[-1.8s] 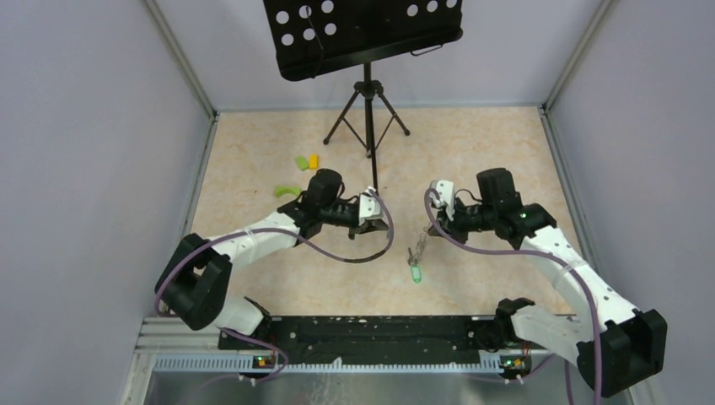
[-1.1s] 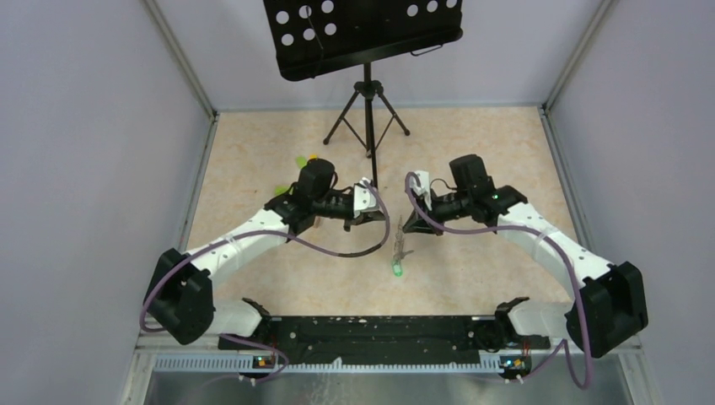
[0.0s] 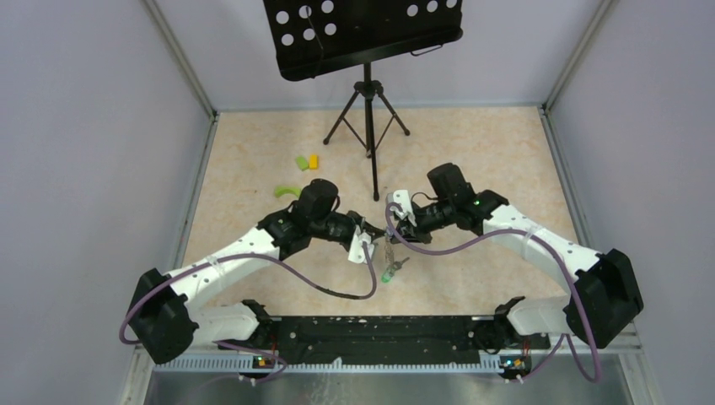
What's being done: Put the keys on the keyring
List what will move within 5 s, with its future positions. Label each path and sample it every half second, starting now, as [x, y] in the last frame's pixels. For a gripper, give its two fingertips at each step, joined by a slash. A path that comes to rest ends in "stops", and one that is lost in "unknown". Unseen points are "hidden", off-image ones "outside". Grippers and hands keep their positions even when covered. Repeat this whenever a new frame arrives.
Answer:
large metal keyring: [390, 248] [389, 254] [390, 256] [389, 258] [389, 258] [390, 259] [394, 260] [396, 263] [393, 266] stops
key with green tag: [391, 272] [393, 276] [397, 281] [397, 282] [397, 282] [397, 283] [399, 287] stops
small silver key: [387, 234] [385, 238] [385, 241] [385, 244] [384, 245] [383, 242] [380, 235] [377, 229] [382, 241] [384, 246] [384, 248]
robot's right gripper: [391, 241]/[390, 241] [391, 246]/[390, 245] [390, 248]/[390, 247] [390, 249]/[389, 248] [389, 249]/[389, 248] [389, 248]/[388, 247] [397, 252]/[397, 252] [401, 253]/[401, 253] [396, 252]/[396, 252] [392, 253]/[392, 252] [389, 254]/[389, 253]

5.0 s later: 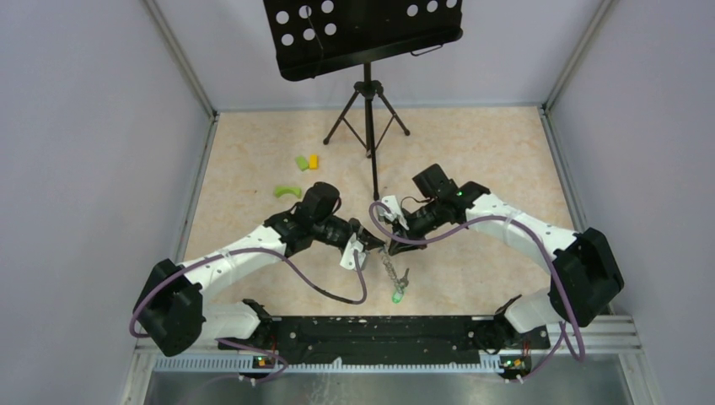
robot's left gripper: [385, 245]/[385, 245] [385, 246]/[385, 246] [383, 248]/[383, 248] [381, 251]/[381, 251] [381, 252]/[381, 252] [380, 252]/[380, 252] [379, 256]/[379, 256] [378, 249]/[378, 249] [380, 247]/[378, 251] [386, 252]/[381, 264] [388, 256]/[386, 262]

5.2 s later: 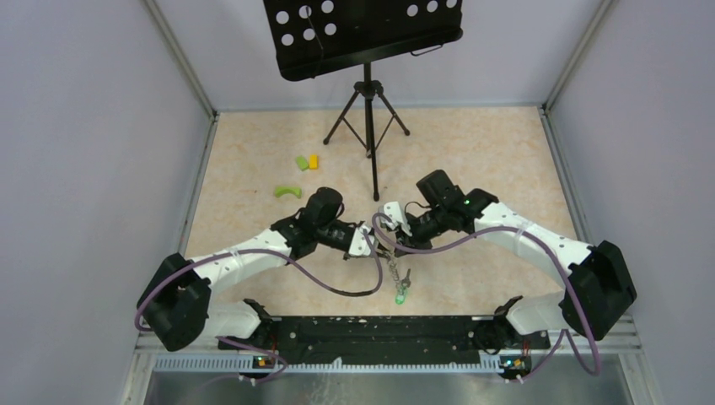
large metal keyring: [393, 265] [393, 263] [391, 258] [390, 253] [389, 250] [389, 249] stops
key with green tag: [402, 291] [400, 293] [397, 289] [394, 284] [393, 280] [392, 278] stops
robot's left gripper: [389, 254]/[388, 256] [389, 249]/[389, 249] [388, 241]/[388, 241] [385, 230]/[384, 243] [388, 229]/[388, 236] [389, 233]/[389, 235] [388, 233]/[388, 233] [387, 237]/[387, 237] [387, 239]/[387, 239] [387, 238]/[387, 238] [385, 232]/[385, 232]
robot's right gripper: [395, 254]/[395, 254] [396, 249]/[396, 248] [391, 241]/[391, 241] [390, 236]/[390, 236] [390, 235]/[390, 234] [391, 235]/[391, 234] [391, 233]/[391, 232] [392, 236]/[391, 223] [389, 237]/[388, 228] [387, 236]/[387, 232] [386, 231]/[385, 230]

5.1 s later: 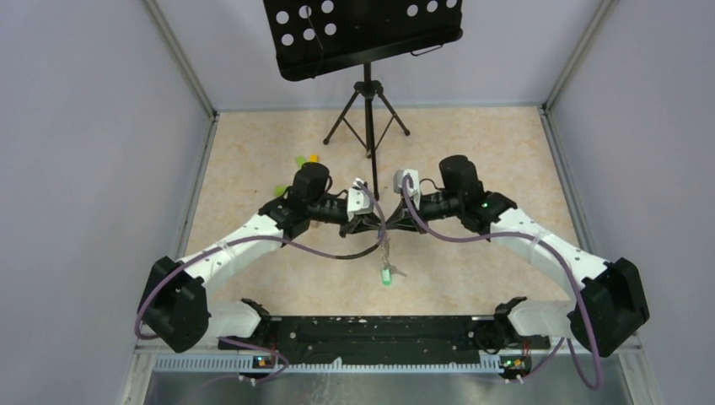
large metal keyring: [385, 244] [378, 229] [380, 233] stops
key with green tag: [389, 274] [381, 254] [379, 261] stops
robot's left gripper: [382, 224]/[382, 227] [377, 207]/[376, 219] [380, 206]/[379, 215] [381, 211]/[380, 216] [381, 217]/[381, 217] [378, 213]/[378, 213] [376, 215]/[376, 215] [378, 217]/[378, 217] stops
robot's right gripper: [384, 225]/[384, 225] [379, 212]/[379, 211] [379, 213]/[379, 212] [379, 212]/[379, 211] [380, 211]/[380, 210] [383, 212]/[383, 211] [385, 218]/[385, 213] [383, 221]/[384, 214] [384, 223]/[384, 214] [385, 223]/[385, 214] [381, 224]/[381, 219]

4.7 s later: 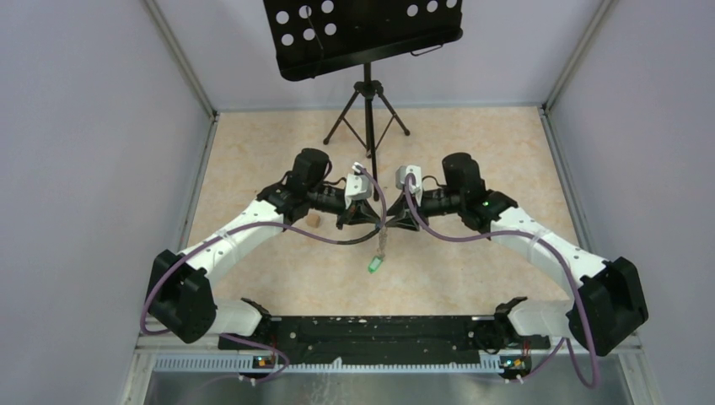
large metal keyring: [382, 237] [382, 238] [382, 238] [382, 237] [382, 236] [382, 236] [383, 236] [383, 233] [383, 227] [385, 222] [386, 215]
key with green tag: [377, 263] [377, 264] [377, 264] [376, 264] [375, 264] [375, 264] [375, 264] [375, 262] [375, 257] [376, 253] [376, 248]
robot's right gripper: [384, 224]/[384, 215] [380, 223]/[380, 220] [381, 222]/[381, 221] [381, 220]/[381, 219] [382, 218]/[382, 217] [382, 218]/[382, 217] [383, 218]/[383, 217] [383, 214]/[383, 213] [383, 206]/[383, 205] [384, 202]/[384, 202] [386, 197]/[386, 197]

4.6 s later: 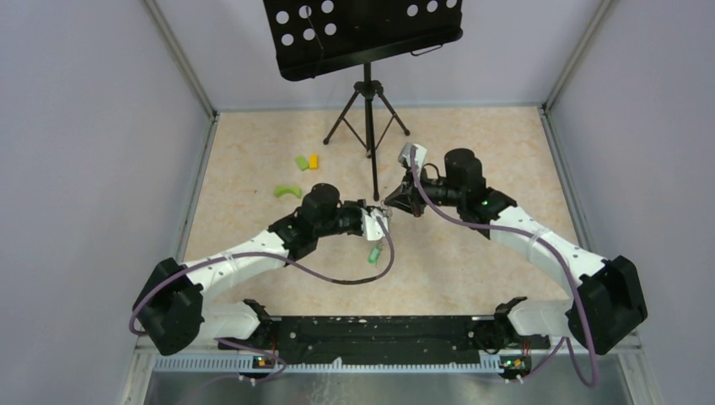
robot's left gripper: [382, 211]/[382, 211] [381, 208]/[381, 212] [373, 199]/[377, 219] [383, 202]/[384, 218] [385, 211]/[385, 226] [383, 214]/[382, 223] [386, 213]/[385, 219] stops

